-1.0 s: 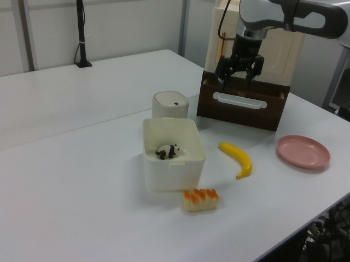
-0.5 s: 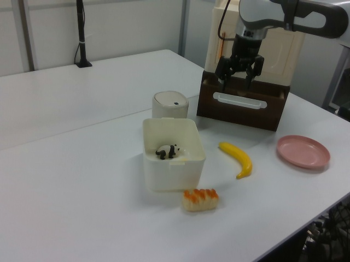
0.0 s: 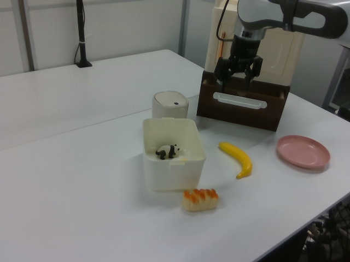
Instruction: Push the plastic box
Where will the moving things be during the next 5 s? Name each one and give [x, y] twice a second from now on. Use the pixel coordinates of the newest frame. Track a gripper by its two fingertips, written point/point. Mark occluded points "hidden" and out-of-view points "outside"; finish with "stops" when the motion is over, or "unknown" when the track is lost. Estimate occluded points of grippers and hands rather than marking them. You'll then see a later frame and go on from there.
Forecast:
gripper: [244, 89]/[221, 91] [244, 89]/[221, 91] [243, 88]/[222, 92] [240, 88]/[230, 97] [239, 97]/[241, 110] [225, 110]/[229, 124] [213, 122]/[218, 136] [210, 127]/[215, 142] [208, 132]/[214, 146] [206, 134]/[211, 148] [199, 134]/[202, 149]

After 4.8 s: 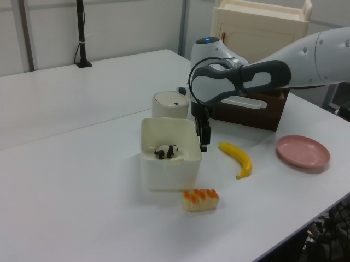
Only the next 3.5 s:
white plastic box: [170, 154] [166, 154] [161, 154] [153, 153] [144, 151] [138, 150] stops
toy panda: [166, 152] [164, 152] [161, 151] [156, 151] [150, 150] [145, 148] stops
gripper: [200, 136]/[203, 151] [197, 133]/[198, 148] [193, 134]/[194, 149] [189, 130]/[188, 146] [182, 134]/[180, 150] [176, 132]/[169, 147] [177, 126]/[169, 141] [222, 95]/[212, 107]

